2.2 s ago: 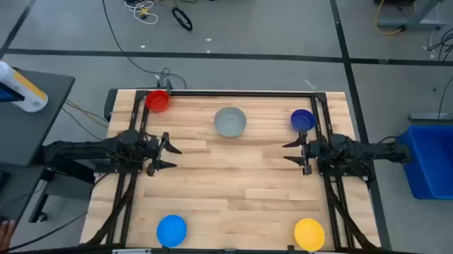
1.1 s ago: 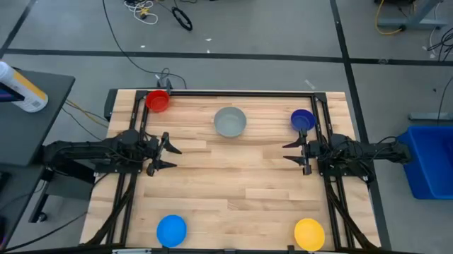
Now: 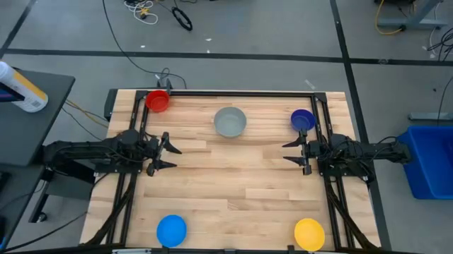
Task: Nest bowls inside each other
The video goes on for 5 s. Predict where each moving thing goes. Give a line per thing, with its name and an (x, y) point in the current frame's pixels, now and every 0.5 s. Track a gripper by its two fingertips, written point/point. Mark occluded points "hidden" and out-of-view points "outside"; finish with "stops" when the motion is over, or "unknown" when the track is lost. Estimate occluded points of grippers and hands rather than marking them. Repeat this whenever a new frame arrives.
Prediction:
dark blue bowl: (302, 121) (302, 121) (302, 121) (302, 121) (302, 121) (302, 121) (302, 120) (294, 116) (264, 109) (244, 113) (230, 118)
robot's left gripper: (182, 153)/(177, 165) (182, 141)/(182, 152) (180, 130)/(181, 142) (181, 127)/(184, 138) stops
robot's right gripper: (283, 157)/(282, 146) (283, 154)/(282, 144) (282, 143)/(284, 135) (284, 132)/(288, 127) (288, 126)/(294, 121) (290, 125)/(296, 121) (288, 128)/(293, 125) (289, 124)/(289, 124) (259, 114)/(259, 114) (243, 123)/(243, 123) (228, 127)/(228, 127)

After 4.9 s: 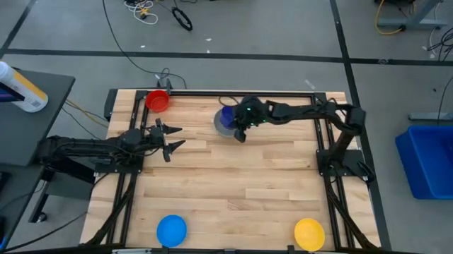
robot's right gripper: (229, 126)/(229, 126) (228, 130)/(229, 127) (227, 134)/(229, 127) (243, 163)/(245, 153) (279, 200)/(282, 190) (297, 217)/(302, 208) (304, 230)/(309, 222) (307, 227)/(313, 218) stops

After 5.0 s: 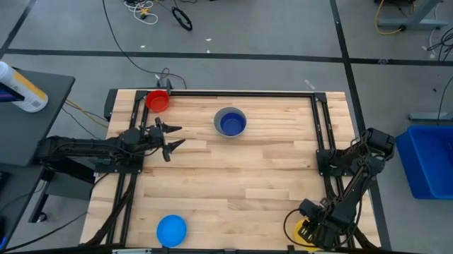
yellow bowl: (309, 235) (290, 220) (271, 205) (244, 159) (231, 131) (230, 119) (233, 119) (236, 123) (238, 125) (243, 130) (243, 130)
gray bowl: (230, 122) (230, 122) (230, 122) (230, 122) (230, 122) (230, 122) (231, 122) (232, 123) (235, 125) (240, 129) (240, 129)
robot's right gripper: (306, 224)/(311, 217) (308, 222)/(308, 221) (276, 190)/(276, 190) (252, 149)/(252, 149) (239, 119)/(239, 119) (236, 110)/(236, 110) (241, 109)/(241, 109) (240, 115)/(240, 115) (245, 116)/(245, 116) (249, 122)/(249, 122) (249, 124)/(252, 120)

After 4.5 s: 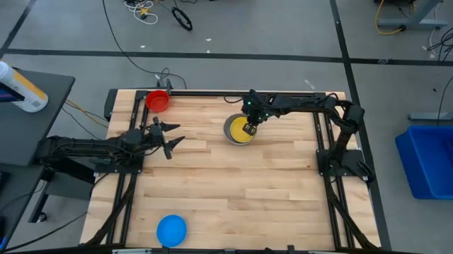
robot's right gripper: (249, 122)/(249, 122) (249, 124)/(252, 120) (218, 121)/(220, 114) (214, 167)/(211, 160) (244, 152)/(243, 146) (261, 152)/(261, 148) (269, 162)/(268, 158) (279, 159)/(278, 154) (284, 148)/(283, 143) (283, 145)/(283, 140) (284, 158)/(283, 153)

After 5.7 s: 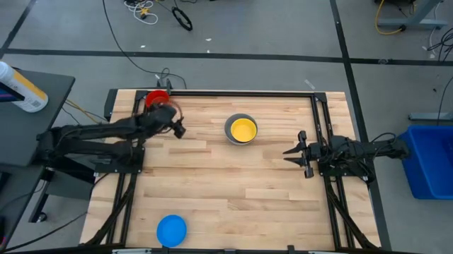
red bowl: (157, 101) (157, 101) (160, 102) (159, 102) (158, 102) (158, 103) (158, 105) (174, 102) (201, 105) (222, 118) (238, 121)
robot's left gripper: (176, 109)/(184, 117) (163, 102)/(172, 107) (164, 104)/(173, 108) (165, 103)/(173, 106) (163, 105)/(171, 107) (165, 106)/(170, 107) (166, 110)/(169, 111) (180, 107)/(180, 107) (213, 111)/(213, 111) (221, 131)/(221, 131) (240, 133)/(240, 133)

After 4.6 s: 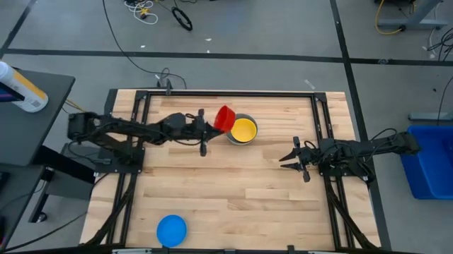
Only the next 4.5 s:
red bowl: (224, 119) (241, 122) (239, 123) (242, 124) (244, 125) (243, 126) stops
robot's left gripper: (224, 131)/(224, 131) (242, 133)/(242, 133) (240, 135)/(240, 135) (239, 133)/(239, 133) (244, 135)/(244, 135) (242, 136)/(242, 136) (243, 136)/(243, 136) (244, 137)/(244, 137) stops

